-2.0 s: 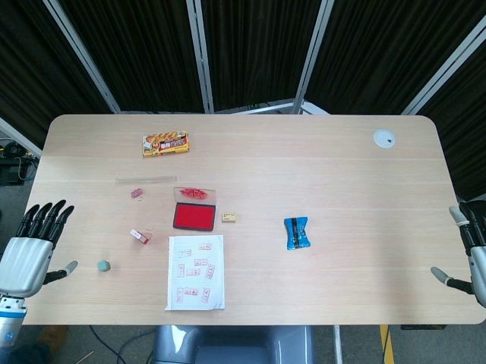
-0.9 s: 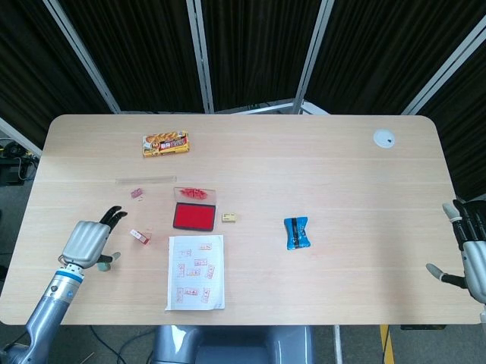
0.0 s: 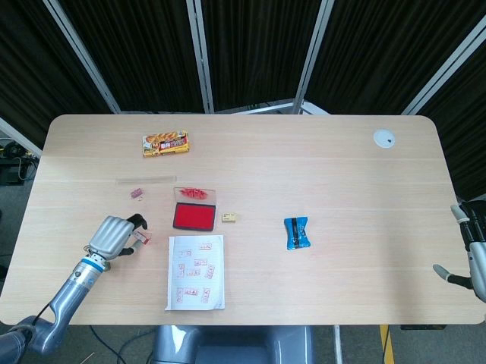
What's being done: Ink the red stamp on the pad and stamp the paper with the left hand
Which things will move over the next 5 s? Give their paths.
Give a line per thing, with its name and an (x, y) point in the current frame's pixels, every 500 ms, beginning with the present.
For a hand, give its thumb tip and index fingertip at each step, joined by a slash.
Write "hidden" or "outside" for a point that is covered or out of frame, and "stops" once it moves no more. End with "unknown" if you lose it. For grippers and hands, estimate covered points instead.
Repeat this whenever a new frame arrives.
small red and white stamp: (140, 237) (140, 237) (140, 237) (140, 237) (144, 235) (160, 220) (185, 212) (186, 212) (188, 214) stops
left robot hand: (140, 241)/(146, 228) (139, 241)/(144, 231) (137, 240)/(142, 231) (137, 240)/(141, 234) (142, 237)/(144, 231) (158, 223)/(159, 215) (187, 215)/(187, 208) (188, 215)/(188, 208) (189, 217)/(189, 210) stops
right robot hand: (434, 265)/(453, 206) (434, 265)/(453, 206) (435, 265)/(453, 206) (435, 265)/(453, 206) (435, 265)/(454, 205) (437, 263)/(457, 203) (445, 262)/(467, 202) (448, 261)/(471, 202) (450, 260)/(474, 202) stops

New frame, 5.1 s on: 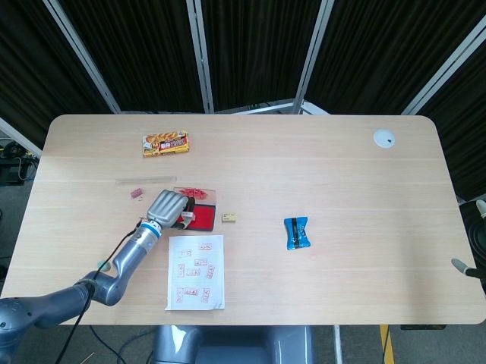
small red and white stamp: (189, 215) (189, 212) (181, 226) (178, 238) (181, 240) (182, 240) (182, 242) (182, 242) (182, 242) (182, 240) (174, 228)
left robot hand: (191, 218)/(191, 212) (191, 215)/(191, 207) (183, 228)/(183, 220) (180, 241)/(180, 234) (184, 242)/(185, 234) (184, 243)/(184, 235) (183, 245)/(184, 237) (183, 245)/(185, 237) (183, 245)/(185, 237) (183, 243)/(184, 235) (175, 231)/(175, 223)

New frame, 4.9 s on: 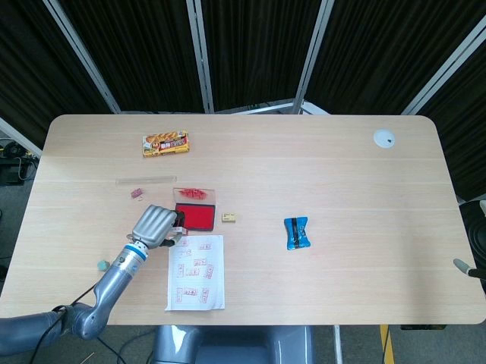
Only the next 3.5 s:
small red and white stamp: (179, 231) (151, 216) (150, 220) (153, 223) stops
left robot hand: (181, 234)/(181, 226) (153, 218)/(152, 211) (151, 221)/(150, 214) (153, 224)/(153, 217) (152, 228)/(154, 216) (150, 228)/(155, 207) (128, 228)/(131, 185) (101, 246)/(97, 193)

